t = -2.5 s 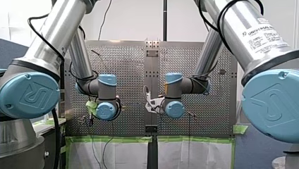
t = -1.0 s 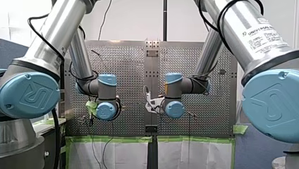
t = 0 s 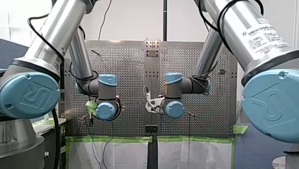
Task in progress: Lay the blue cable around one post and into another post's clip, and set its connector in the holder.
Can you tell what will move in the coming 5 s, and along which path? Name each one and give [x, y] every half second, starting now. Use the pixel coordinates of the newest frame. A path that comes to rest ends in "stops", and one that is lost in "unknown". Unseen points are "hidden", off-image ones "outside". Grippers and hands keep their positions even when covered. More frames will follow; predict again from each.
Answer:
blue cable with connector: [113, 131] [112, 132] [112, 132] [112, 133] [112, 133] [112, 133] [115, 130] [116, 123] [114, 115] [110, 105] [107, 99]
robot's left gripper: [117, 103] [117, 103] [117, 105] [117, 106] [117, 106] [117, 106] [120, 101] [122, 89] [120, 76] [116, 64] [111, 48]
robot's right gripper: [162, 100] [162, 100] [162, 102] [163, 105] [163, 105] [163, 105] [165, 97] [166, 82] [164, 61] [161, 48] [157, 49]

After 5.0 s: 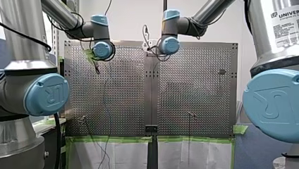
blue cable with connector: [107, 99] [102, 95] [95, 92] [92, 90] [91, 90] [90, 89] [90, 89] [92, 88] [95, 86] [103, 84] [111, 82]
robot's left gripper: [111, 48] [103, 34] [98, 40] [93, 40] [86, 43] [87, 40] [84, 46] [86, 51] [86, 55] [89, 59] [91, 59]
robot's right gripper: [157, 49] [151, 55] [148, 45] [146, 43] [143, 45] [142, 40] [141, 44] [144, 46] [152, 55] [167, 64] [185, 71]

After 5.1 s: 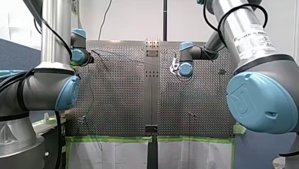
blue cable with connector: [113, 81] [121, 83] [129, 88] [138, 92] [145, 96] [144, 98] [135, 99] [131, 99] stops
robot's right gripper: [188, 72] [201, 82] [217, 104] [228, 125] [242, 145] [238, 141] [217, 119] [209, 116] [216, 118] stops

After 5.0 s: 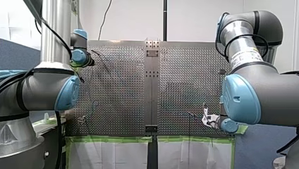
robot's left gripper: [92, 62] [93, 61] [91, 61] [92, 59] [95, 63] [101, 80] [107, 80] [117, 77] [124, 81] [130, 93] [136, 94]

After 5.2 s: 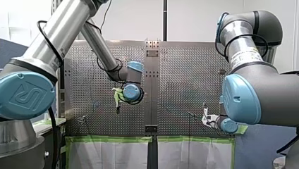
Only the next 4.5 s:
robot's left gripper: [140, 96] [155, 104] [166, 115] [181, 118] [187, 119] [183, 116] [184, 126] [183, 124] [181, 118] [181, 122]
robot's right gripper: [215, 119] [216, 119] [218, 120] [214, 121] [212, 123] [213, 127] stops

